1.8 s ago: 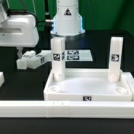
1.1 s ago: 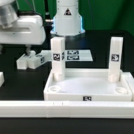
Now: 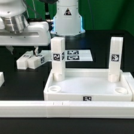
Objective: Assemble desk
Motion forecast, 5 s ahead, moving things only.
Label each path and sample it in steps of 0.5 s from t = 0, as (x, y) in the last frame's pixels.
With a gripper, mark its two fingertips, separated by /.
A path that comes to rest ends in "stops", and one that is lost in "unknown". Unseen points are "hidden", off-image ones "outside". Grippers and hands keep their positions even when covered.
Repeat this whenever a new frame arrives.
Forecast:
white desk leg: (25, 60) (25, 60) (25, 60) (25, 60) (25, 60) (25, 60) (24, 60) (23, 60) (22, 59) (21, 59) (20, 59)
gripper: (16, 54)/(33, 54) (15, 54)/(32, 54) (13, 54)/(30, 54) (13, 54)/(30, 54) (14, 55)/(32, 55) (15, 55)/(32, 55) (13, 55)/(30, 55) (11, 57)/(29, 57) (9, 58)/(26, 59) (8, 60)/(26, 61) (1, 61)/(20, 62)

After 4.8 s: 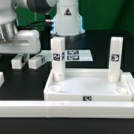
white desk leg: (40, 60) (40, 60) (40, 60) (40, 60) (40, 60) (40, 60) (40, 60) (40, 60) (40, 60) (39, 60) (36, 56)
gripper: (4, 61)/(22, 62) (1, 60)/(19, 61) (11, 51)/(30, 51) (14, 50)/(32, 50) (15, 51)/(33, 51) (19, 52)/(36, 53) (20, 55)/(36, 57) (24, 58)/(41, 60) (26, 61)/(43, 63) (31, 61)/(38, 62) (29, 60)/(36, 61)

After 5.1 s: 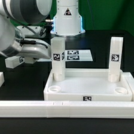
white desk leg: (36, 55) (30, 47) (27, 44) (22, 48) (20, 52) (30, 54) (48, 54) (71, 54) (100, 56) (121, 57) (121, 59)
gripper: (28, 58)/(36, 59) (25, 47)/(33, 47) (20, 47)/(29, 47) (15, 46)/(24, 46) (14, 45)/(25, 45) (12, 46)/(24, 47) (34, 42)/(47, 43) (74, 40)/(88, 40) (88, 44)/(102, 43) (114, 45)/(128, 44) (116, 47)/(129, 47)

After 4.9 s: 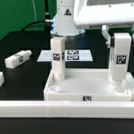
white desk leg: (121, 59) (122, 62) (124, 65) (125, 67) (125, 69) (125, 70) (125, 70) (125, 70) (125, 70) (124, 69) (123, 69)
gripper: (115, 46)/(128, 45) (117, 49)/(131, 49) (118, 51)/(131, 51) (119, 56)/(133, 55) (118, 57)/(133, 57) (111, 55)/outside (108, 45)/outside (108, 50)/outside (109, 54)/outside (117, 56)/(132, 55) (118, 56)/(131, 56)

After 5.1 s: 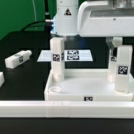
white desk leg: (123, 69) (123, 70) (123, 71) (125, 72) (125, 72) (125, 72) (126, 72) (128, 73) (127, 73) (125, 73) (125, 74)
white desk top: (88, 86) (88, 87) (89, 88) (89, 89) stops
white desk leg: (115, 59) (116, 60) (116, 61) (116, 61) stops
gripper: (118, 56)/(131, 56) (118, 55)/(130, 57) (119, 56)/(128, 58) (115, 55)/outside (112, 58)/outside (112, 59)/outside (116, 59)/outside (121, 60)/outside (123, 60)/outside (120, 60)/(133, 61) (121, 59)/(131, 62)

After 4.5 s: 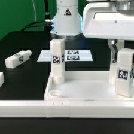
gripper: (120, 60)/(133, 61) (121, 59)/(131, 62) (123, 59)/(131, 62) (119, 58)/outside (116, 58)/outside (113, 59)/outside (113, 59)/outside (121, 60)/outside (121, 60)/outside (120, 60)/(133, 62) (121, 60)/(131, 62)

